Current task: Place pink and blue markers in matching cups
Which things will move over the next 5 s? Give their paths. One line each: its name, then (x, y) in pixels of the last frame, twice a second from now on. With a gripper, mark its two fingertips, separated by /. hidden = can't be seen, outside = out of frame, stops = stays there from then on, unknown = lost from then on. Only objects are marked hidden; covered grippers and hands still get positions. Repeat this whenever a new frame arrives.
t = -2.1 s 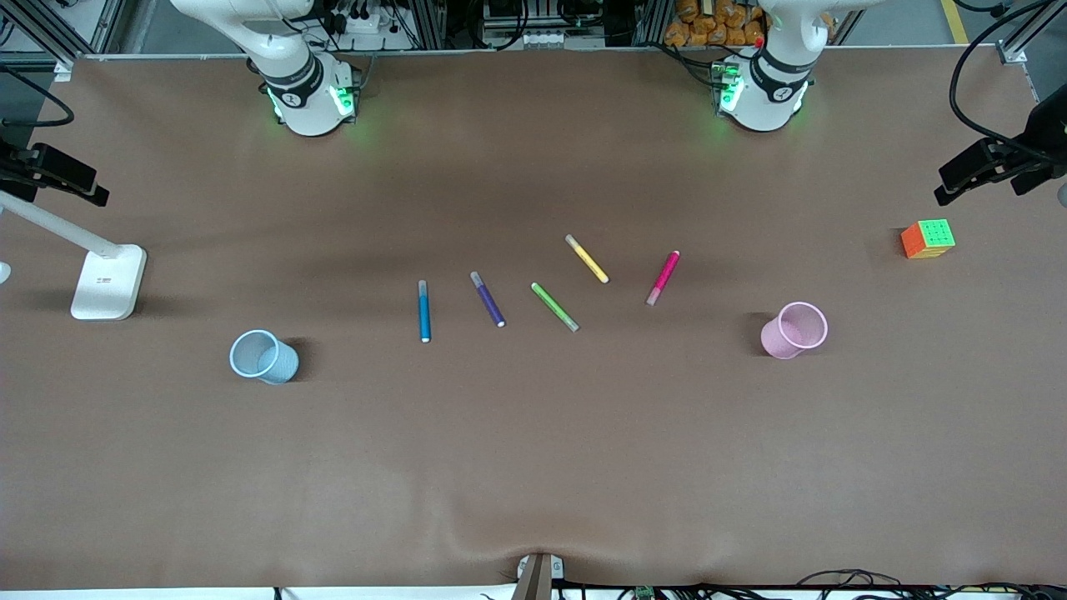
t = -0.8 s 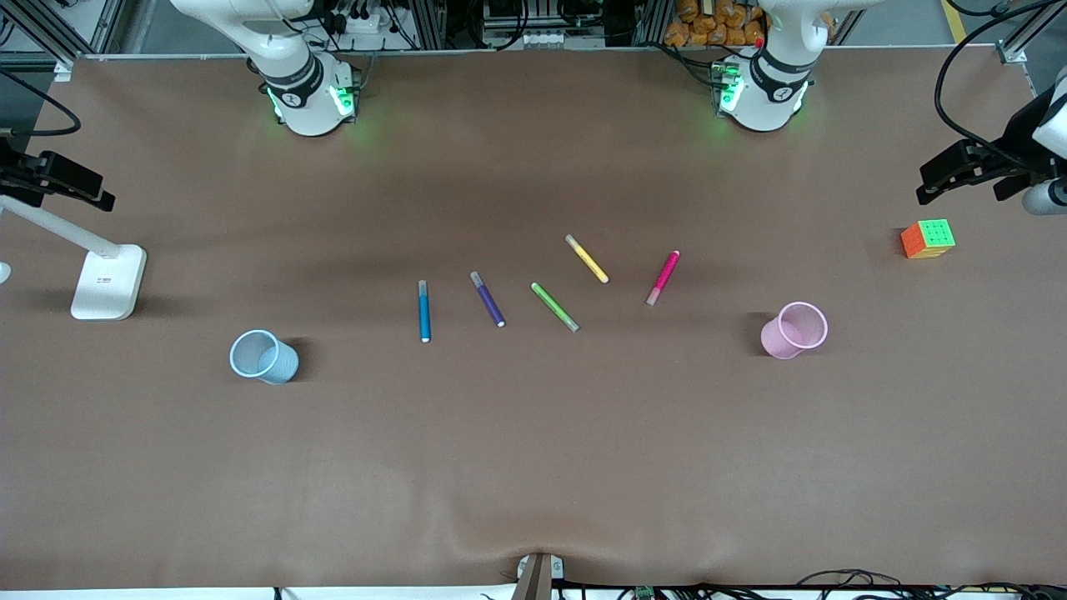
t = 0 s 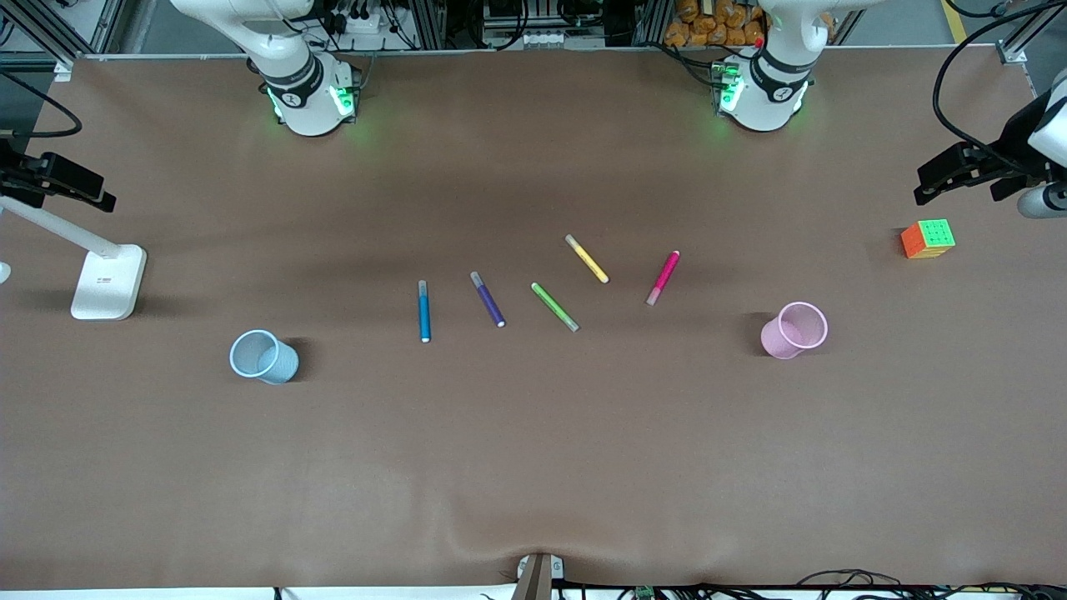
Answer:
robot's left gripper: (922, 202)/(992, 197) (895, 205)/(963, 202) (840, 217)/(905, 220) (834, 219)/(898, 222) (774, 237)/(834, 242) (719, 258)/(773, 260) (664, 263)/(713, 264) (658, 268)/(703, 272) (648, 269)/(687, 276) (650, 277)/(681, 287) (655, 281)/(680, 290)
robot's right gripper: (47, 203)/(113, 206) (49, 203)/(114, 206) (66, 205)/(132, 205) (102, 204)/(168, 204) (117, 205)/(182, 204) (144, 223)/(208, 221) (194, 254)/(255, 250) (252, 295)/(309, 288) (331, 335)/(381, 326) (358, 317)/(404, 308) (377, 305)/(420, 295)

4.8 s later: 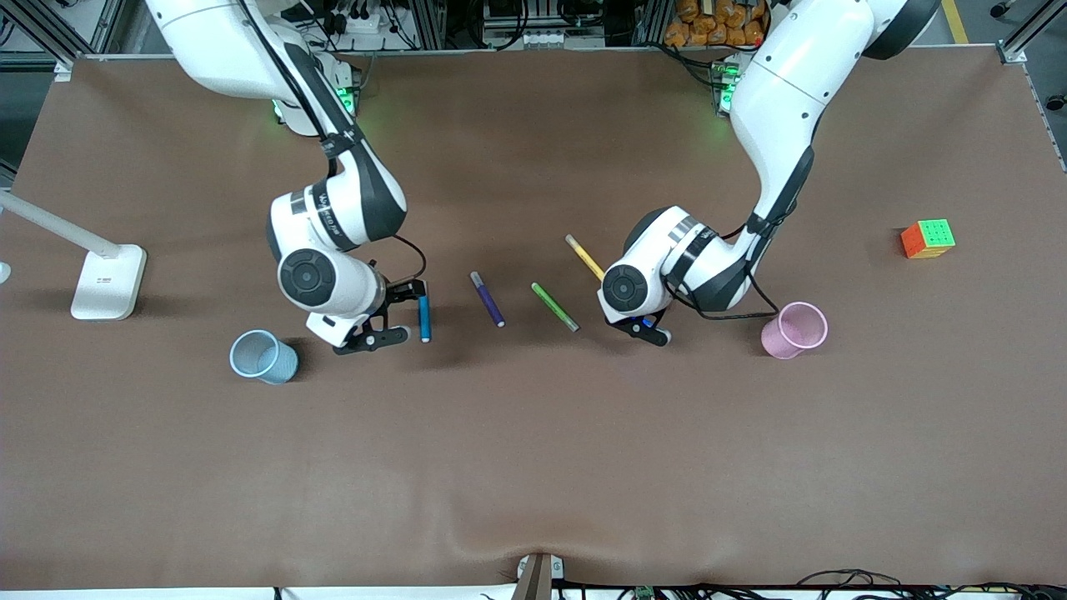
blue marker: (423, 310) (423, 310) (423, 310) (423, 310) (423, 310) (423, 310) (424, 310) (426, 310) (422, 313) (392, 320) (338, 304)
pink marker: hidden hidden hidden hidden hidden hidden hidden hidden (875, 290) (864, 301) (840, 307)
robot's left gripper: (654, 280)/(682, 290) (657, 282)/(677, 289) (655, 282)/(673, 289) (658, 286)/(665, 289) (656, 296)/(663, 299) (688, 314)/(697, 317) (776, 321)/(787, 324) (866, 296)/(878, 300) (871, 298)/(881, 303) (857, 306)/(866, 312) (838, 312)/(846, 318)
robot's right gripper: (370, 304)/(414, 294) (390, 311)/(432, 300) (400, 308)/(441, 296) (401, 300)/(441, 288) (402, 297)/(442, 284) (403, 296)/(442, 285) (411, 296)/(435, 288) (419, 294)/(429, 291) (420, 294)/(427, 292) (391, 303)/(399, 301) (328, 280)/(337, 279)

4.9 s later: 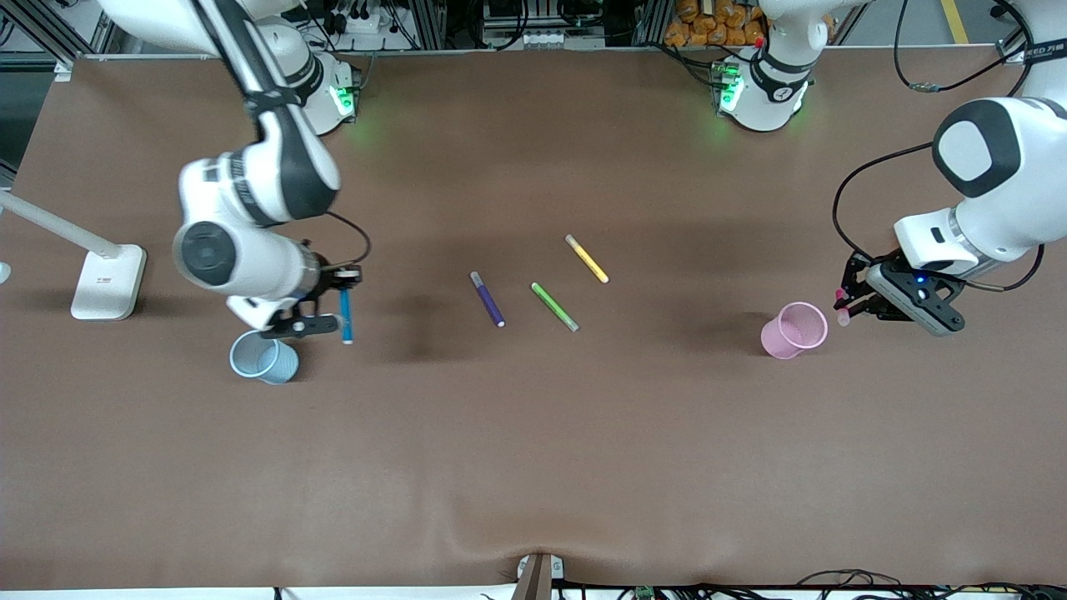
blue marker: (345, 307) (308, 294) (271, 281) (255, 283) (251, 293) (248, 305) (248, 317) hidden hidden hidden (255, 350)
pink marker: (842, 307) (831, 311) (821, 315) (812, 320) (804, 324) (798, 329) (797, 330) (791, 332) stops
robot's left gripper: (839, 309)/(847, 316) (833, 316)/(841, 323) (827, 317)/(834, 324) (804, 322)/(809, 330) (803, 325)/(808, 334) (792, 328)/(796, 337) (791, 328)/(794, 337) (791, 317)/(804, 345) (790, 304)/(813, 348) (790, 304)/(816, 347) (797, 298)/(828, 336)
robot's right gripper: (341, 283)/(349, 282) (290, 273)/(299, 273) (254, 252)/(264, 252) (239, 254)/(249, 254) (241, 268)/(250, 268) (241, 277)/(251, 278) (240, 290)/(249, 290) (243, 286)/(252, 287) (243, 293)/(252, 294) (245, 305)/(255, 305) (248, 317)/(257, 317)

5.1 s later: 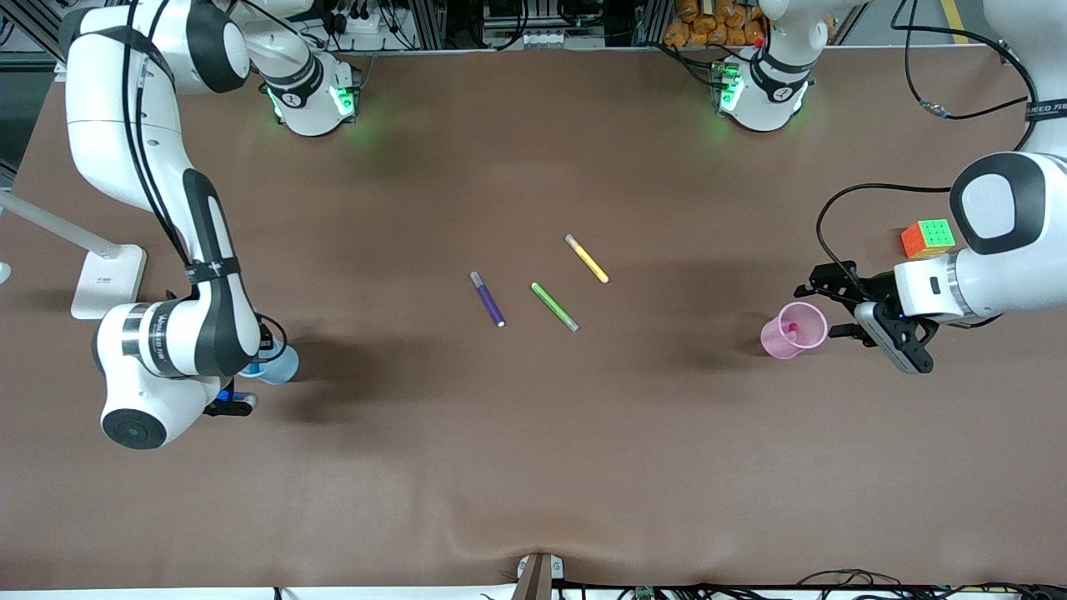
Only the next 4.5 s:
robot's left gripper: (797, 296)/(830, 332) (802, 292)/(839, 326) (814, 287)/(854, 318) (841, 282)/(889, 307) (887, 256)/(950, 266) (929, 236)/(999, 238) (952, 221)/(1024, 218) (925, 216)/(995, 210) (914, 207)/(983, 198) (925, 204)/(996, 195)
robot's right gripper: (249, 319)/(258, 319) (250, 332)/(260, 333) (236, 335)/(272, 337) (221, 341)/(271, 345) (190, 356)/(244, 357) (171, 356)/(226, 351) (156, 321)/(214, 314) (111, 285)/(174, 279) (51, 236)/(118, 234) (36, 218)/(104, 218)

